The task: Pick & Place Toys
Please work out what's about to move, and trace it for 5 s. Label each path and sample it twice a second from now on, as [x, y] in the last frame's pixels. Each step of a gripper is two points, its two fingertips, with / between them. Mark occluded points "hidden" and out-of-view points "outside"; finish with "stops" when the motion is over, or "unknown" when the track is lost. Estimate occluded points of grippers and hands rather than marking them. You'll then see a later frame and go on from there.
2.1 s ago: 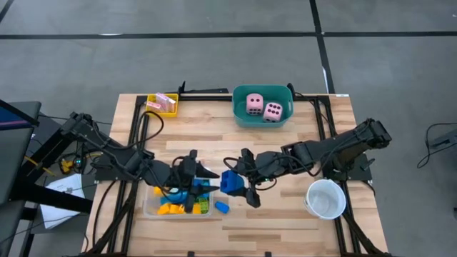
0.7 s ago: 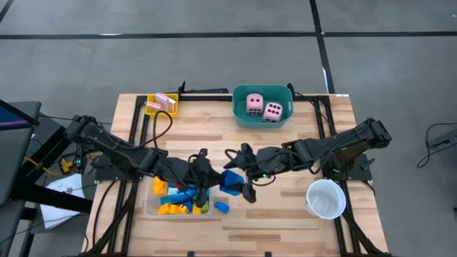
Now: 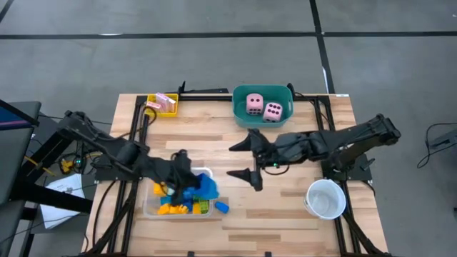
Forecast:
large blue toy block: [206, 186] [179, 192] [182, 200] stops
robot's left gripper: [206, 184]/[206, 184] [177, 188]/[177, 188] [174, 182]/[176, 191] [184, 181]/[185, 192] [195, 166]/[196, 180] [177, 140]/[177, 153] [172, 133]/[173, 148] [159, 125]/[160, 141] stops
robot's right gripper: [227, 174]/[229, 152] [235, 175]/[237, 152] [237, 176]/[238, 153] [249, 172]/[256, 154] [246, 204]/[249, 186] [252, 217]/[253, 198] [235, 217]/[241, 199] [214, 228]/[225, 212] [220, 231]/[232, 214] [218, 230]/[226, 209] [216, 219]/[226, 201]

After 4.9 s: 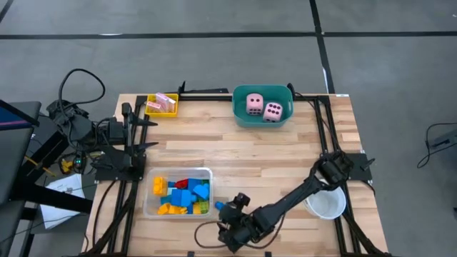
small blue toy block: [222, 207] [222, 204] [223, 202] [230, 198] [232, 179] [227, 164] [220, 158] [215, 154] stops
robot's left gripper: [160, 126]/[160, 142] [161, 129]/[161, 146] [163, 131]/[163, 148] [163, 130]/[163, 147] [168, 128]/[169, 146] [200, 154]/[199, 172] [213, 150]/[209, 166] [220, 150]/[217, 166] [220, 150]/[218, 162] stops
robot's right gripper: [217, 222]/[226, 204] [219, 214]/[228, 197] [222, 207]/[227, 198] [234, 201]/[237, 196] [234, 186]/[237, 180] [219, 165]/[221, 158] [214, 163]/[216, 156] [213, 159]/[216, 152] [212, 158]/[215, 151] [212, 159]/[215, 151] [211, 164]/[216, 152]

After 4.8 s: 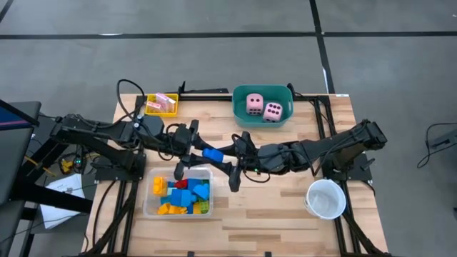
small blue toy block: [213, 155] [210, 155] [203, 163] [193, 175] [189, 182] [193, 183] stops
robot's left gripper: [218, 152]/[216, 159] [217, 151]/[215, 159] [197, 161]/[195, 168] [174, 186]/[171, 192] [191, 179]/[191, 185] [188, 176]/[188, 187] [165, 171]/[165, 173] [176, 152]/[176, 152] [170, 151]/[170, 151] [179, 159]/[179, 159] [180, 153]/[180, 153]
robot's right gripper: [211, 161]/[215, 150] [214, 169]/[220, 156] [229, 170]/[237, 159] [231, 167]/[238, 157] [231, 168]/[239, 158] [231, 168]/[239, 158] [234, 170]/[242, 160] [232, 163]/[241, 154] [226, 158]/[235, 151] [225, 158]/[234, 152] [222, 159]/[230, 152]

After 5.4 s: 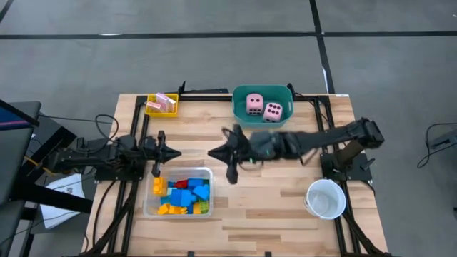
robot's right gripper: [209, 152]/[210, 151] [228, 153]/[228, 153] [271, 148]/[271, 148] [285, 152]/[285, 152] stops

